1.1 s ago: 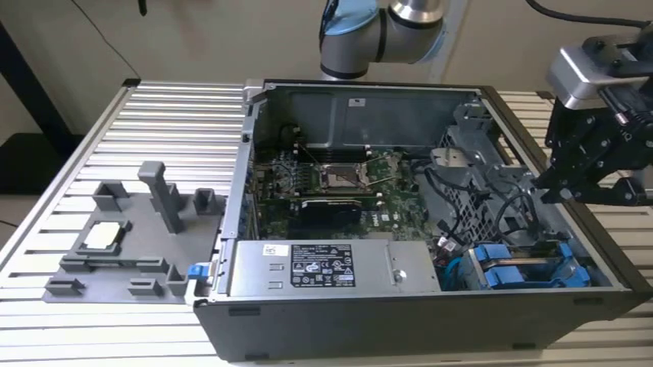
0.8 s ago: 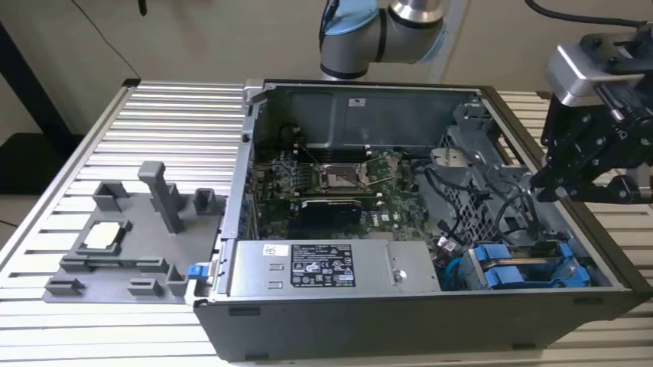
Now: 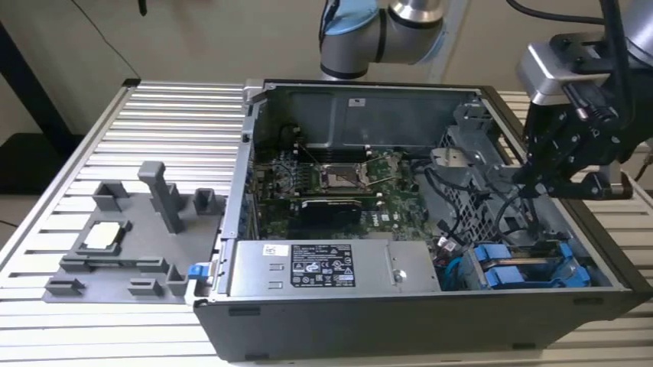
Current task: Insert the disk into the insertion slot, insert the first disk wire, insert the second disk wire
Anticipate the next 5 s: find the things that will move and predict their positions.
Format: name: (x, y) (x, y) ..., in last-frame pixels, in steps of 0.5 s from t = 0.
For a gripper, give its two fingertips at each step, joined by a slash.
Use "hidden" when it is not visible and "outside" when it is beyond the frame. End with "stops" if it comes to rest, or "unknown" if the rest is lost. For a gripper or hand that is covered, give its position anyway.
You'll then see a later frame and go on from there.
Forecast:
gripper: (522, 181)/(528, 194) (510, 181)/(516, 194) (497, 182)/(503, 194) (488, 183)/(493, 195) (484, 185)/(489, 197) (480, 186)/(486, 198) stops

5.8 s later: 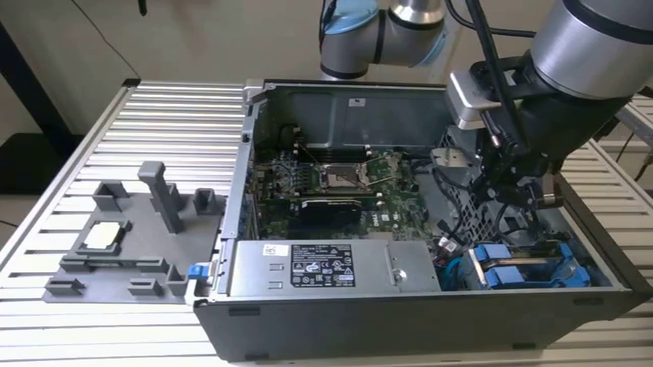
black disk cable: (456, 186) (465, 191) (474, 196) (483, 202) (489, 204) (496, 207) (498, 208) stops
gripper: (482, 192)/(483, 196) (490, 199)/(492, 204) (499, 208)/(501, 212) (508, 216)/(510, 221) (518, 222)/(520, 227) (526, 226)/(529, 231) (533, 229)/(536, 234) (534, 232)/(537, 237) stops

